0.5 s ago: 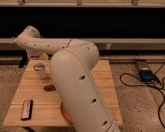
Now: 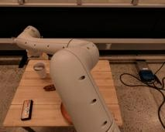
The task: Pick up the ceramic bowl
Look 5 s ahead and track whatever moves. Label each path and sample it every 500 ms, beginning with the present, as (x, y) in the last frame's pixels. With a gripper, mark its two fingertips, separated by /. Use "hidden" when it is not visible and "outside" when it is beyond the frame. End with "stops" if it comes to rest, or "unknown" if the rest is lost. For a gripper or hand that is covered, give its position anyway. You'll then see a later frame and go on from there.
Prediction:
robot's right gripper: (47, 60)/(29, 58) (47, 60)/(29, 58) (47, 60)/(29, 58) (47, 60)/(29, 58) (47, 60)/(29, 58) (51, 64)/(32, 60) (56, 71)/(37, 67) (61, 81)/(42, 76) (69, 91)/(51, 84) (82, 96)/(64, 88) (86, 103)/(68, 96)

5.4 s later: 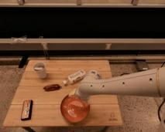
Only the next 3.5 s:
reddish-brown ceramic bowl: (75, 108) (75, 108) (75, 108) (75, 108) (75, 108) (76, 107) (77, 100) (77, 95)
robot's right gripper: (86, 104)/(69, 97) (86, 104)/(69, 97) (90, 104)/(72, 99) (93, 106)/(76, 100) (93, 110)/(78, 104) (90, 110)/(84, 108) (88, 106)/(87, 105) (88, 101)/(87, 101)

